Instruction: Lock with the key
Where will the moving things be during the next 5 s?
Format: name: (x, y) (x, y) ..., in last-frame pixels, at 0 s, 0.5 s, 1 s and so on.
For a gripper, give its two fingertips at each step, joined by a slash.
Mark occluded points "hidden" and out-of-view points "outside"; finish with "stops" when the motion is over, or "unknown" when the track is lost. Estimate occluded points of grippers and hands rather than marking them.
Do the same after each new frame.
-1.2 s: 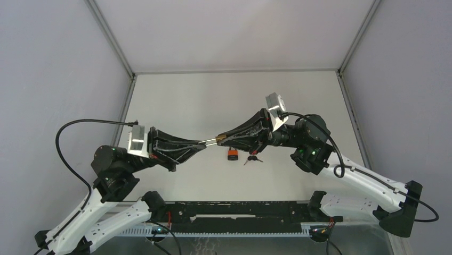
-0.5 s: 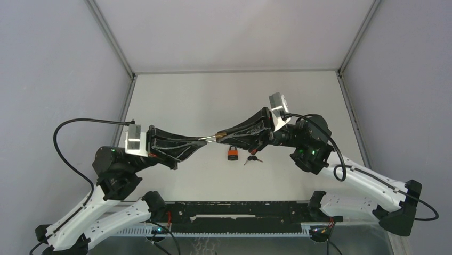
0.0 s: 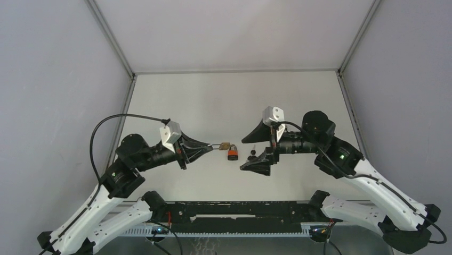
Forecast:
small long-shackle brass padlock: (220, 147) (218, 151) (218, 152) (216, 152) (206, 149) (206, 152) (206, 151) (206, 151) (207, 154) (210, 159) (217, 151)
small silver keys: (233, 147) (231, 154) (231, 154) (230, 154) (258, 149) (280, 160) (293, 155) (298, 151) (302, 149) hidden hidden
robot's left gripper: (213, 146)/(213, 146) (210, 151)/(210, 151) (210, 152)/(210, 152) (209, 151)/(209, 151) (197, 150)/(197, 150) (199, 153)/(199, 153) (198, 152)/(198, 152) (198, 151)/(198, 151) (200, 153)/(200, 153) (203, 159)/(203, 159) (204, 160)/(204, 160)
robot's right gripper: (240, 164)/(242, 140) (235, 158)/(237, 144) (227, 153)/(228, 145) (229, 150)/(229, 150) (261, 134)/(261, 134) (280, 162)/(280, 162) (300, 152)/(300, 152) (304, 143)/(309, 149) (254, 129)/(269, 118) (204, 164)/(204, 143) (208, 160)/(208, 160)

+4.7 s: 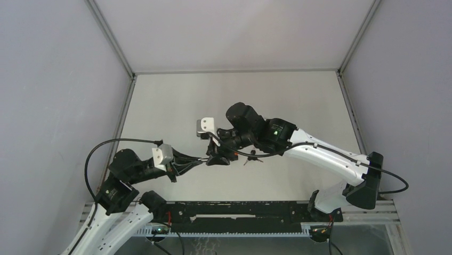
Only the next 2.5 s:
small long-shackle brass padlock: (210, 159) (224, 142) (282, 143) (290, 150) (285, 152) (284, 152)
robot's left gripper: (203, 159)/(203, 159) (196, 141)/(207, 160) (165, 148)/(176, 137) (162, 149)/(168, 137) (160, 149)/(166, 136) (144, 139)/(159, 128)
robot's right gripper: (207, 163)/(207, 154) (223, 146)/(223, 146) (286, 140)/(286, 140) (290, 151)/(291, 151) (295, 138)/(310, 149) (309, 124)/(328, 132)

